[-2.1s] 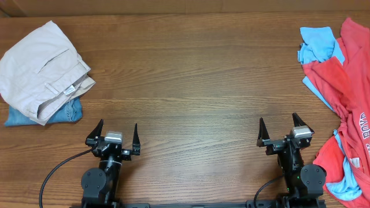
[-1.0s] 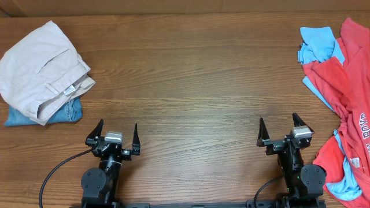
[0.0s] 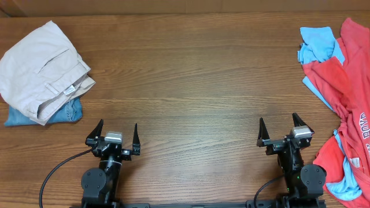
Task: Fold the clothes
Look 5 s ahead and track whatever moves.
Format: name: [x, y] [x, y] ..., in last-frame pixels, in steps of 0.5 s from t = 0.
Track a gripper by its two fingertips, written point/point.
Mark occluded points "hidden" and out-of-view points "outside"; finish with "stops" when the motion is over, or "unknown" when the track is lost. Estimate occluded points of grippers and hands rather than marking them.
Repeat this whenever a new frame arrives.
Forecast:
red printed T-shirt: [350, 110] [350, 110] [350, 110] [350, 110] [350, 110] [350, 110] [350, 110] [350, 110] [350, 110] [353, 102] [350, 97]
light blue T-shirt: [334, 101] [334, 101] [334, 101] [334, 101] [334, 101] [334, 101] [334, 101] [334, 101] [334, 101] [334, 99] [333, 91]
robot's left gripper: [104, 120]/[135, 124] [104, 121]/[135, 124] [101, 124]/[132, 125] [88, 106]/[123, 105] [90, 89]/[125, 88] [91, 89]/[126, 88] [92, 89]/[127, 87] [93, 89]/[127, 87] [93, 89]/[127, 87] [92, 86]/[127, 84] [92, 85]/[127, 84]
robot's right gripper: [261, 119]/[292, 114] [261, 119]/[292, 114] [260, 119]/[290, 115] [275, 107]/[309, 107] [278, 74]/[310, 78] [316, 95]/[342, 113] [337, 119]/[349, 132] [332, 124]/[343, 136] [341, 131]/[341, 131] [368, 107]/[368, 107] outside

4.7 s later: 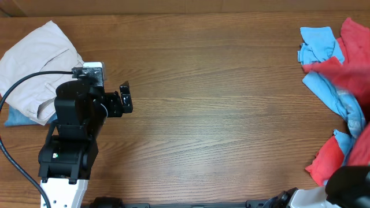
red printed T-shirt: [355, 97] [347, 96] [332, 78] [313, 51] [286, 57] [259, 64] [231, 70] [229, 70] [229, 70] [219, 66] [195, 57]
light blue T-shirt: [335, 98] [333, 86] [333, 95] [334, 113] [327, 109] [320, 106] [312, 102] [311, 102] [311, 102] [306, 101] [295, 101]
robot's left gripper: [92, 85]/[127, 84] [92, 85]/[127, 83] [92, 84]/[126, 82] [91, 83]/[126, 81] [93, 81]/[127, 79] [95, 74]/[129, 73] [115, 73]/[146, 74] [150, 87]/[175, 88] [175, 90]/[185, 89] [174, 40]/[174, 40] [151, 15]/[151, 15]
robot's right gripper: outside outside outside outside [204, 1]/[204, 1] outside [231, 3]/[251, 2] [252, 33]/[275, 36] [254, 38]/[277, 40] [268, 52]/[289, 56] [272, 71]/[291, 75]

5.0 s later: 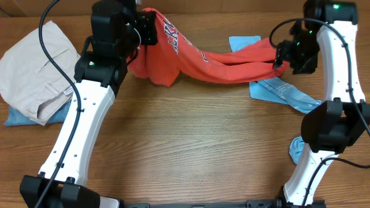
red printed T-shirt: [195, 57] [193, 56] [199, 54] [197, 59] [194, 63] stops
light blue T-shirt: [295, 101] [295, 101] [304, 102] [316, 104] [328, 107] stops
robot's left gripper: [151, 15]/[151, 15] [149, 17]/[149, 17] [149, 19]/[149, 19] [149, 19]/[149, 19] [146, 28]/[146, 28] [143, 29]/[143, 29] [142, 30]/[143, 30] [142, 32]/[142, 32] stops
robot's right gripper: [272, 71]/[291, 75] [267, 89]/[285, 91] [323, 77]/[324, 78] [345, 72]/[354, 78] [285, 52]/[295, 55] [268, 54]/[278, 56] [268, 59]/[276, 65] [264, 55]/[271, 62] [274, 53]/[281, 62] [268, 54]/[274, 61] [271, 55]/[272, 55]

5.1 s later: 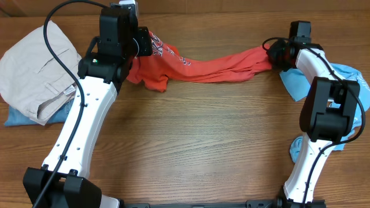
red printed T-shirt: [194, 65] [208, 64] [204, 81] [202, 89] [207, 92] stops
robot's left gripper: [140, 34]/[141, 34] [136, 39]/[136, 39] [122, 58]/[122, 58] [123, 55]/[123, 55] [129, 59]/[152, 57] [143, 79]/[153, 78] [149, 89]/[159, 87] [153, 89]/[159, 88] [156, 88]/[156, 88] [152, 88]/[156, 88] [154, 90]/[155, 90]
robot's right gripper: [272, 57]/[272, 57] [316, 41]/[316, 41] [335, 59]/[335, 59] [347, 60]/[347, 60] [337, 65]/[337, 65] stops

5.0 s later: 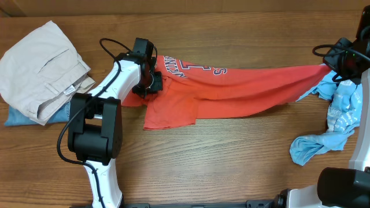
red printed T-shirt: [208, 92] [208, 90] [193, 79] [178, 68] [189, 82] [190, 49] [179, 22] [193, 51] [198, 64] [195, 70] [191, 76]
robot's left gripper: [154, 90]/[155, 90] [153, 72]/[153, 72] [112, 44]/[112, 44] [46, 14]/[46, 14] [50, 24]/[50, 24] outside outside [123, 58]/[123, 58] [123, 99]/[123, 99] [93, 115]/[93, 115] [94, 124]/[94, 124]
robot's right gripper: [337, 65]/[337, 65] [337, 65]/[337, 65] [335, 61]/[335, 61] outside outside outside outside [309, 57]/[309, 57] [295, 97]/[295, 97] [307, 112]/[307, 112] [307, 116]/[307, 116]

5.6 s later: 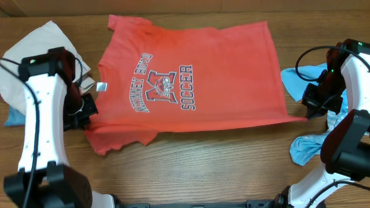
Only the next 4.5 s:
red printed T-shirt: [186, 83] [185, 83] [186, 75] stops
robot's left gripper: [87, 129]/[87, 129] [85, 123]/[85, 123] [86, 94]/[86, 94] [90, 85]/[90, 85] [96, 81]/[96, 81] [99, 86]/[99, 86] stops
robot's right gripper: [307, 118]/[308, 118] [304, 120]/[304, 120] [300, 94]/[300, 94] [294, 86]/[294, 86] [289, 85]/[289, 85] [286, 86]/[287, 86] [276, 74]/[284, 77] [276, 85]/[286, 88] [278, 92]/[282, 93] [279, 77]/[281, 78]

